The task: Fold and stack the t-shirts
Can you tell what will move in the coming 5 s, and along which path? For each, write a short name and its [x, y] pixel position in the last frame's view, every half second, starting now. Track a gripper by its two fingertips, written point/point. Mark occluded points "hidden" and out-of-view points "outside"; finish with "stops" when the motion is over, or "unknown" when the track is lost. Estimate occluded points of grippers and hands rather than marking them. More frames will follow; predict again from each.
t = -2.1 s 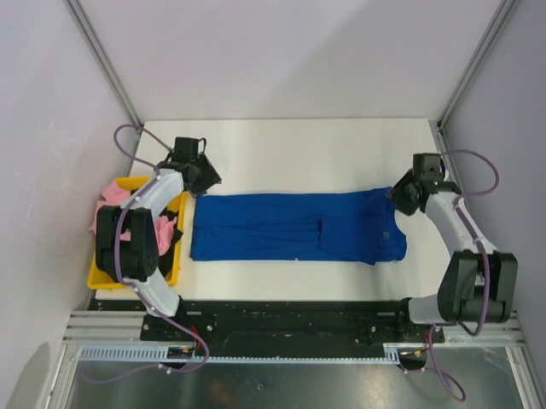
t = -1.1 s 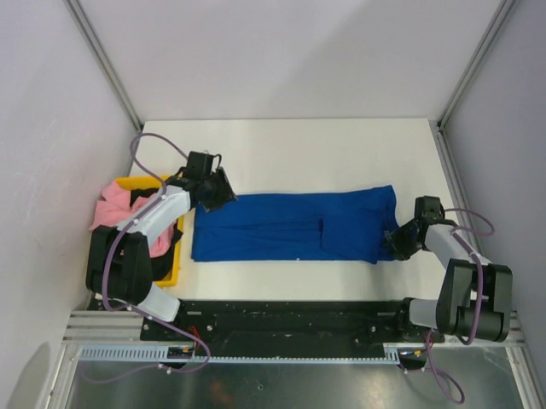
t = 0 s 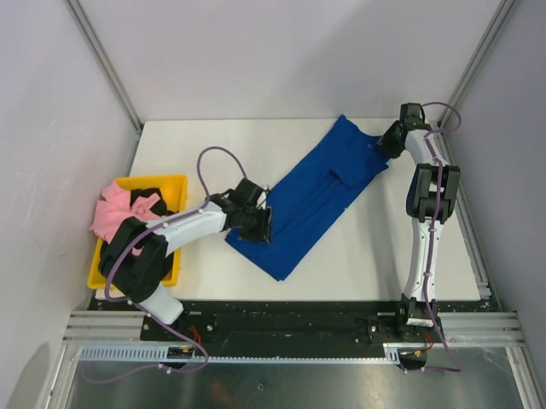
blue t-shirt: [309, 198] [310, 198] [323, 202] [333, 205] stops
robot's left gripper: [259, 241]/[271, 242] [274, 261]/[282, 263] [298, 271]/[306, 275] [328, 280]/[340, 286] [296, 255]/[309, 258] [272, 262]/[285, 263] [264, 270]/[277, 272] [265, 259]/[278, 260] [263, 262]/[273, 262] stops
robot's right gripper: [378, 149]/[385, 155] [378, 149]/[388, 156] [385, 148]/[396, 157] [383, 202]/[395, 212] [355, 260]/[362, 264] [340, 275]/[344, 278] [342, 285]/[346, 288] [344, 289]/[349, 293] [343, 289]/[349, 293] [344, 290]/[351, 294] [339, 288]/[347, 293]

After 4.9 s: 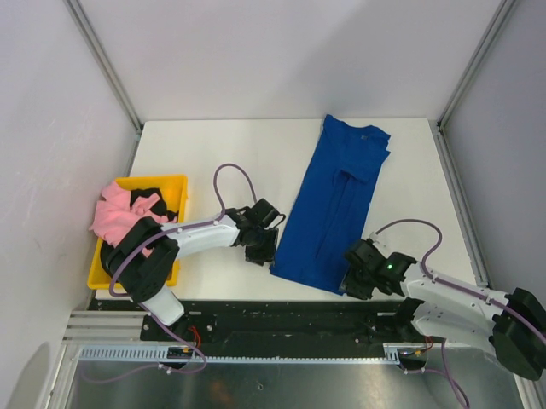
blue t-shirt: [334, 205] [334, 205] [334, 205] [334, 206] [333, 211] [335, 208] [338, 191] [338, 185] [339, 184] stops
robot's left gripper: [264, 264]/[274, 264] [266, 266]/[276, 267] [269, 268]/[277, 269] [275, 270]/[276, 270] [280, 276]/[280, 276] [292, 265]/[292, 265] [312, 208]/[312, 208] [314, 180]/[314, 180] [316, 178]/[316, 178] [315, 173]/[315, 173] [316, 171]/[316, 171]
robot's right gripper: [340, 289]/[348, 293] [341, 288]/[347, 291] [341, 288]/[347, 291] [343, 288]/[345, 290] [347, 293]/[347, 293] [356, 279]/[356, 279] [364, 227]/[364, 227] [367, 200]/[367, 200] [370, 197]/[370, 197] [371, 192]/[371, 192] [369, 190]/[370, 191]

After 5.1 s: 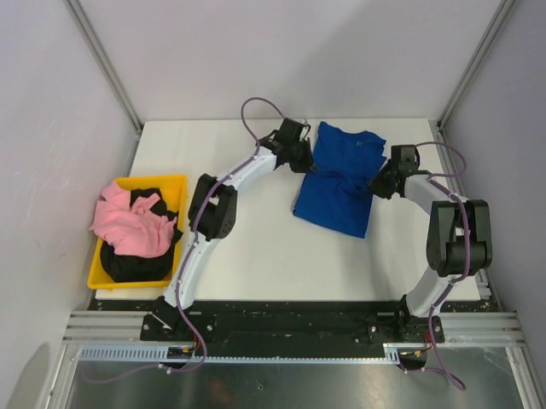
blue t-shirt: [339, 180] [339, 180] [339, 180] [339, 180] [339, 180] [339, 180] [338, 179] [338, 179] [336, 180] [331, 186] [319, 200]
robot's left gripper: [316, 171]/[316, 171] [293, 173]/[306, 170] [281, 186]/[286, 185] [295, 200]/[298, 199] [297, 205]/[299, 204] [295, 211]/[297, 211] [288, 219]/[289, 219] [302, 192]/[303, 192] [301, 211]/[301, 211] [293, 217]/[293, 217] [285, 237]/[285, 237]
robot's right gripper: [368, 186]/[371, 190] [362, 180]/[367, 184] [328, 181]/[332, 183] [319, 175]/[322, 176] [317, 173]/[320, 175] [318, 177]/[320, 178] [317, 175]/[319, 176] [317, 173]/[319, 174] [313, 170]/[316, 171] [317, 165]/[322, 166] [332, 201]/[337, 202]

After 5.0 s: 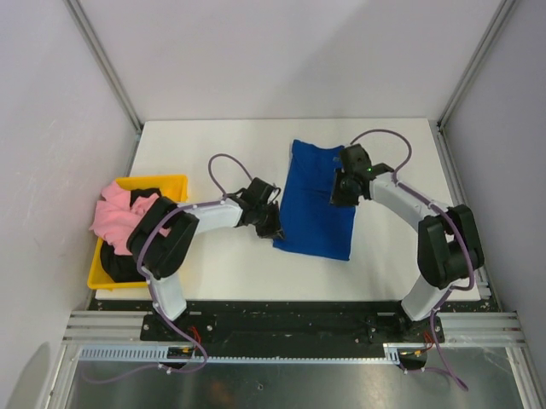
robot's left gripper: [285, 238]/[285, 238] [285, 239]/[285, 239] [285, 239]/[285, 239] [285, 239]/[285, 239] [283, 240]/[284, 240] [282, 229]/[285, 229] [277, 240]/[278, 239] [274, 248]/[275, 247] [273, 248]/[274, 248] [268, 244]/[275, 242] [267, 249]/[274, 247]
robot's right gripper: [331, 204]/[336, 205] [325, 207]/[329, 208] [322, 197]/[328, 198] [317, 192]/[320, 193] [316, 193]/[319, 193] [331, 177]/[338, 179] [341, 234]/[346, 236] [343, 251]/[348, 254] [344, 255]/[351, 258] [346, 255]/[348, 256] [346, 255]/[347, 255]

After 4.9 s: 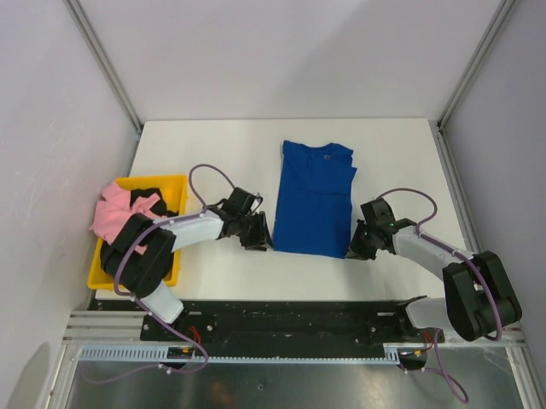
blue t-shirt: [315, 199] [315, 199] [315, 199] [315, 199] [315, 199] [315, 199] [315, 199] [315, 199] [313, 203] [310, 211] [310, 203]
robot's left gripper: [267, 248]/[274, 247] [269, 249]/[276, 247] [273, 248]/[277, 247] [274, 246]/[276, 246] [274, 245]/[277, 244] [272, 246]/[278, 245] [272, 249]/[278, 247] [276, 248]/[276, 248] [276, 251]/[276, 251] [271, 258]/[271, 258] [272, 233]/[272, 233]
robot's right gripper: [346, 255]/[347, 255] [346, 255]/[347, 255] [346, 255]/[347, 255] [346, 255]/[347, 255] [345, 255]/[346, 256] [345, 255]/[345, 255] [345, 255]/[345, 255] [345, 255]/[345, 255] [345, 255]/[345, 255] [349, 259]/[349, 259] [349, 230]/[349, 230]

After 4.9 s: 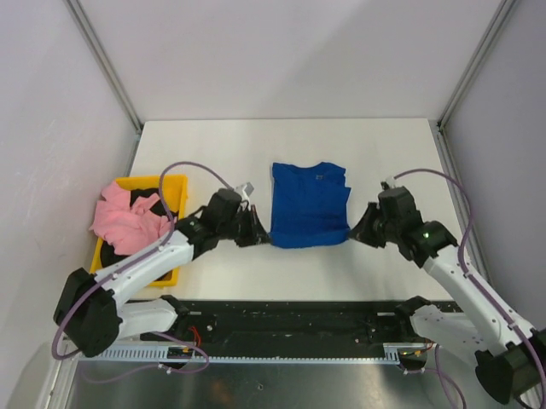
blue t-shirt: [310, 205] [310, 187] [311, 176] [309, 173] [297, 168] [294, 167] [294, 167] [294, 167] stops
robot's left gripper: [271, 240]/[271, 240] [284, 162]/[284, 162] [291, 150]/[291, 150] [283, 146]/[283, 146] [259, 151]/[261, 150] [248, 151]/[255, 146] [251, 154]/[257, 150] [255, 153]/[260, 150] [257, 150]/[260, 148] [256, 147]/[256, 147] [253, 147]/[253, 147]
robot's right gripper: [350, 235]/[350, 235] [351, 172]/[351, 172] [346, 149]/[346, 149] [344, 148]/[344, 148] [332, 135]/[341, 141] [327, 158]/[339, 163] [331, 181]/[341, 185] [330, 184]/[334, 185] stops

